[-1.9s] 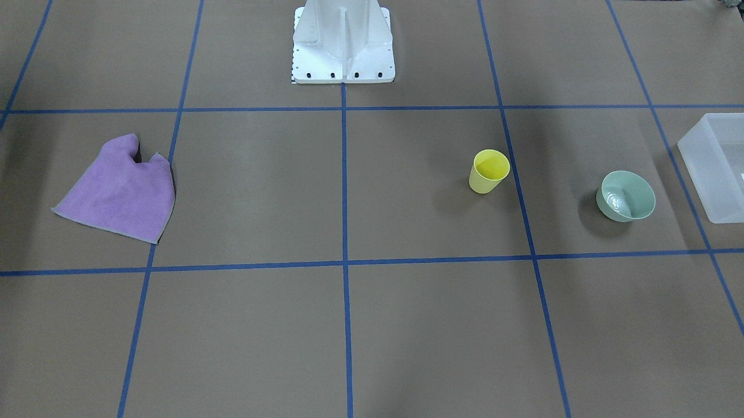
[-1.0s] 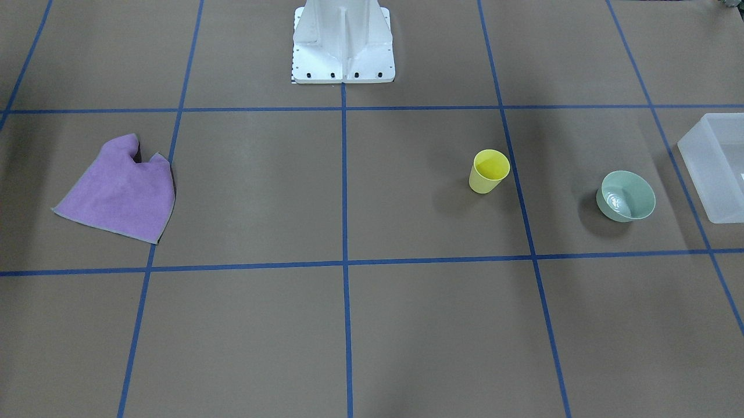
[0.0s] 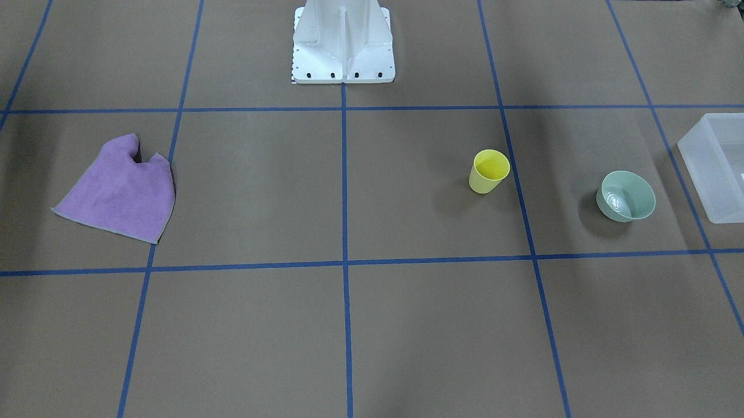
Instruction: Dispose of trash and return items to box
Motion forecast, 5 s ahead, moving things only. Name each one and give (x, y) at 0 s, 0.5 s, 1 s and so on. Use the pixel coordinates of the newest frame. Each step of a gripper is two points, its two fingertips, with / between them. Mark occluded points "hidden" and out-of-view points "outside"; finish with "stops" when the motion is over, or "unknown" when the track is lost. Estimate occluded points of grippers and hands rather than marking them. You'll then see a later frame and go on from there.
pale green bowl: (625, 196) (625, 196) (625, 196) (625, 196) (625, 196) (620, 193) (612, 187) hidden hidden hidden hidden
robot's left gripper: outside outside outside/(742, 180) (709, 197)/(675, 200) (666, 205)/(635, 208) (637, 205)/(622, 207) (626, 188)/(626, 188) (678, 182)/(678, 182) outside outside outside
robot's right gripper: outside outside outside outside outside outside outside outside outside (68, 186)/(20, 191) (127, 175)/(84, 184)

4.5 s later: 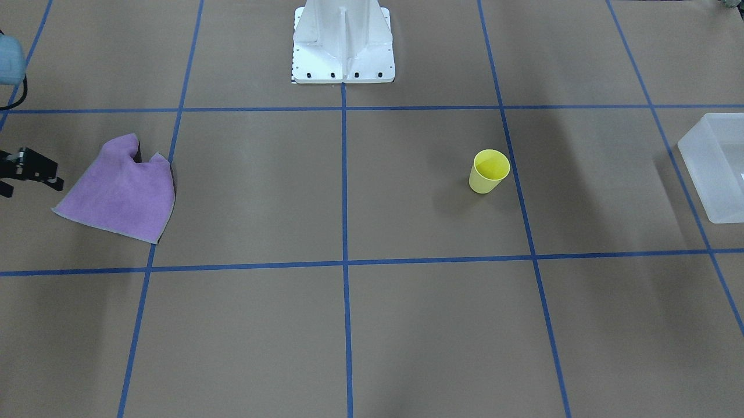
robot's right gripper: (72, 185)/(25, 191) (129, 175)/(86, 183) (143, 172)/(101, 181) (148, 172)/(107, 181) (149, 173)/(108, 182) (149, 175)/(107, 184) (154, 177)/(113, 186) (149, 182)/(127, 186) (136, 178)/(136, 178) (131, 172)/(131, 172) (137, 167)/(112, 172)

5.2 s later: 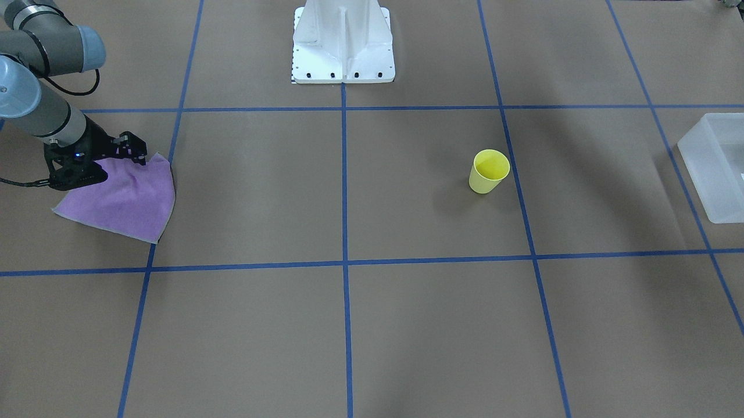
purple cloth: (122, 192) (123, 192) (123, 192) (107, 193) (77, 194) (44, 193) (10, 189) (5, 191) hidden hidden hidden
yellow cup: (489, 171) (489, 171) (489, 171) (489, 171) (489, 171) (489, 171) (489, 171) (489, 171) (475, 167) (483, 167) (525, 174)
robot's left gripper: outside outside (735, 185)/(715, 197) (667, 186)/(643, 195) (603, 178)/(573, 179) (546, 175)/(512, 174) (523, 172)/(492, 171) (515, 174)/(489, 174) (486, 177)/(486, 177) (469, 160)/(468, 160) (506, 171)/(505, 171)
robot's right gripper: (142, 164)/(103, 172) (142, 162)/(103, 170) (135, 168)/(124, 170) (119, 174)/(118, 174) (69, 175)/(68, 175) (7, 169)/(6, 170) outside outside outside outside outside

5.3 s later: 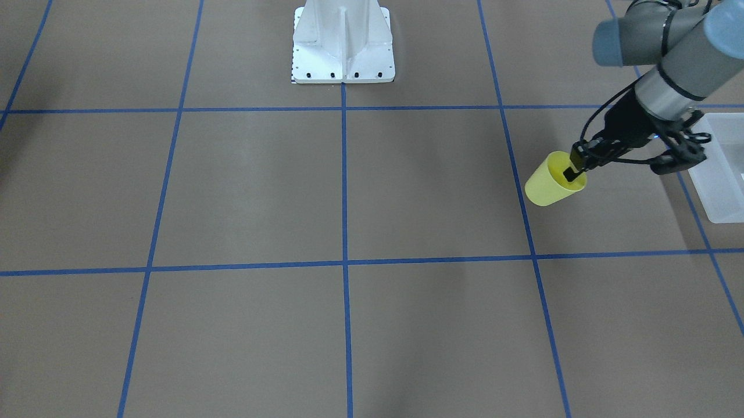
yellow cup: (555, 179) (664, 185) hidden hidden hidden hidden (734, 160) stops
robot's left gripper: (568, 183)/(567, 183) (680, 189)/(679, 189) outside outside outside outside outside outside/(740, 163) outside outside outside

